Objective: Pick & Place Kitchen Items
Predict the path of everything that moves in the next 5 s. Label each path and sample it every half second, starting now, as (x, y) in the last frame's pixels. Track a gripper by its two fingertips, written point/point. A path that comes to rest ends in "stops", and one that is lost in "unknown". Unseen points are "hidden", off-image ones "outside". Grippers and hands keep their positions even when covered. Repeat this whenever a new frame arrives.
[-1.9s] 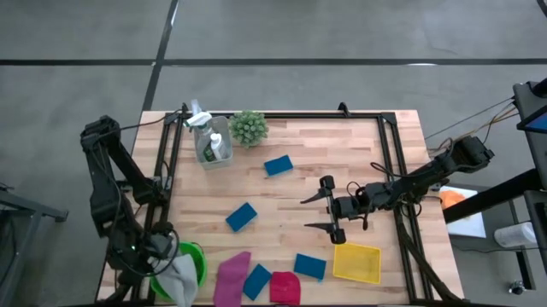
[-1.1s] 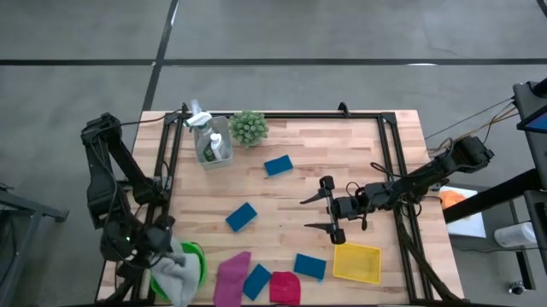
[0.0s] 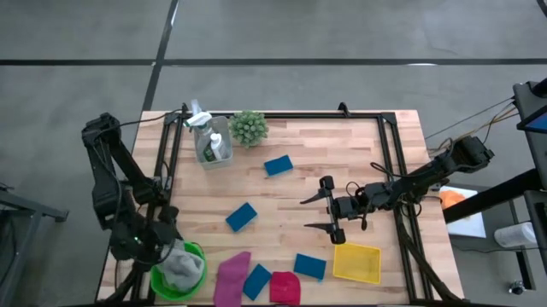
purple cloth: (231, 280) (231, 280) (231, 280) (231, 280) (231, 280) (231, 280) (231, 280) (231, 280) (230, 275) (229, 262) (234, 231)
robot's left gripper: (183, 240)/(175, 258) (160, 245)/(154, 262) (163, 246)/(153, 264) (196, 229)/(189, 250) (210, 219)/(206, 239) (210, 217)/(207, 237) stops
robot's right gripper: (304, 225)/(300, 205) (304, 224)/(300, 204) (304, 224)/(300, 204) (295, 233)/(290, 214) (264, 260)/(259, 244) (257, 256)/(255, 243) (253, 257)/(251, 245) (247, 264)/(246, 252) (247, 263)/(247, 257) (240, 257)/(240, 257) (243, 228)/(243, 228)

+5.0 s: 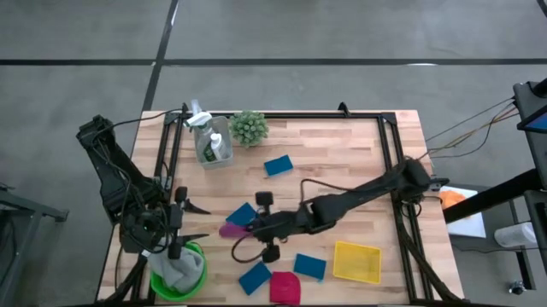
purple cloth: (234, 231) (231, 216) (229, 208) (228, 211) (213, 229) (176, 248) (174, 266) (174, 271) (172, 273) stops
robot's left gripper: (211, 213)/(209, 234) (221, 206)/(223, 225) (229, 199)/(231, 217) (231, 209)/(231, 211) (216, 222)/(216, 222) (168, 246)/(168, 246) (166, 275)/(166, 275) (165, 278)/(164, 280) (160, 271)/(155, 282) (179, 243)/(176, 254) (181, 240)/(178, 252)
robot's right gripper: (243, 228)/(243, 228) (237, 204)/(237, 204) (235, 208)/(235, 207) (232, 213)/(232, 213) (246, 237)/(246, 237) (278, 221)/(278, 221) (288, 222)/(288, 222) stops

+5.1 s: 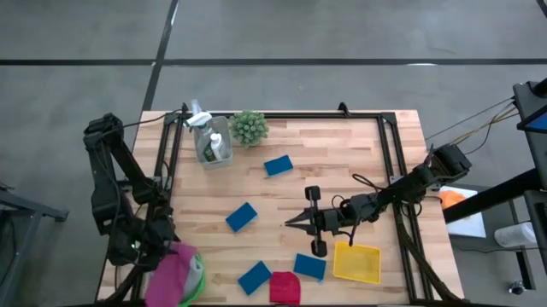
purple cloth: (170, 276) (171, 281) (174, 283) stops
robot's left gripper: (181, 241)/(178, 253) (178, 258)/(173, 268) (179, 277)/(179, 277) (187, 282)/(187, 282) (190, 280)/(190, 280) (189, 279)/(187, 284) (205, 260)/(200, 271) (224, 245)/(222, 257) (232, 229)/(232, 240) stops
robot's right gripper: (285, 224)/(285, 224) (285, 222)/(285, 222) (284, 220)/(284, 220) (284, 220)/(284, 220) (284, 219)/(284, 219) (283, 220)/(283, 219) (280, 224)/(279, 218) (283, 257)/(278, 240) (288, 273)/(284, 262) (285, 277)/(282, 269) (284, 271)/(284, 271)

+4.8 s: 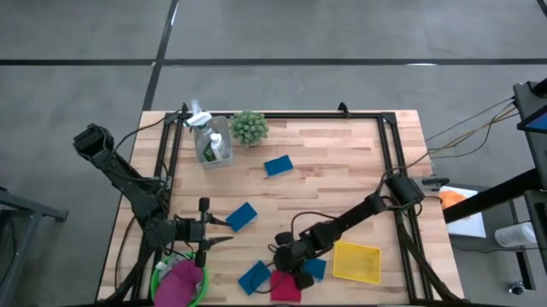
red cloth: (285, 286) (283, 279) (283, 276) (283, 276) (282, 276) (279, 269) (278, 264) (261, 259) (246, 244) (243, 236) (243, 237)
robot's right gripper: (284, 272)/(282, 267) (279, 264)/(279, 264) (278, 263)/(278, 263) (282, 278)/(280, 273) (289, 286)/(281, 269) (286, 275)/(281, 259) (285, 265)/(285, 265) (270, 257)/(270, 257) (253, 246)/(253, 246) (251, 235)/(250, 235) (251, 236)/(251, 236)

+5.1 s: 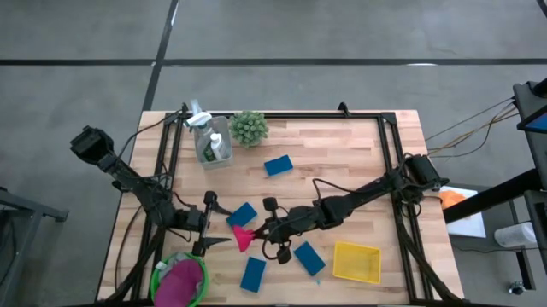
red cloth: (243, 237) (243, 236) (244, 237) (225, 248) (206, 260) (187, 271) (183, 281) (181, 286) stops
robot's left gripper: (236, 217)/(231, 241) (251, 232)/(246, 251) (252, 235)/(251, 242) (246, 239)/(246, 239) (225, 248)/(225, 248) (191, 271)/(191, 271) (186, 285)/(186, 285) (187, 286)/(184, 290) (189, 281)/(179, 295) (184, 277)/(172, 293) (201, 251)/(195, 268)
robot's right gripper: (251, 236)/(251, 235) (249, 233)/(249, 233) (250, 233)/(250, 233) (249, 229)/(249, 229) (251, 239)/(248, 223) (275, 244)/(271, 220) (288, 243)/(286, 219) stops

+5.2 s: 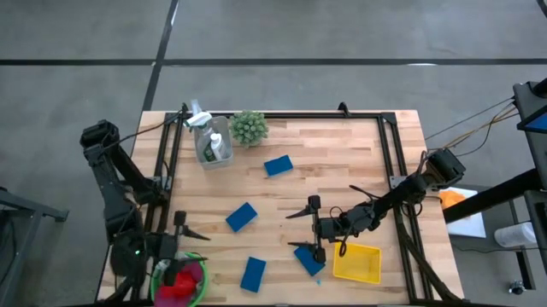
blue sponge: (309, 258) (309, 258) hidden hidden hidden hidden (313, 239) (313, 238) (312, 239) (310, 237) (309, 230)
robot's left gripper: (210, 240)/(208, 258) (238, 214)/(237, 231) (241, 207)/(241, 223) stops
robot's right gripper: (288, 242)/(286, 218) (285, 245)/(283, 224) (301, 265)/(302, 245) (303, 264)/(307, 245) (305, 251)/(308, 235) (306, 242)/(306, 242) (304, 241)/(304, 241) (306, 249)/(307, 239) (306, 247)/(308, 233) (309, 239)/(309, 238) (301, 242)/(301, 242)

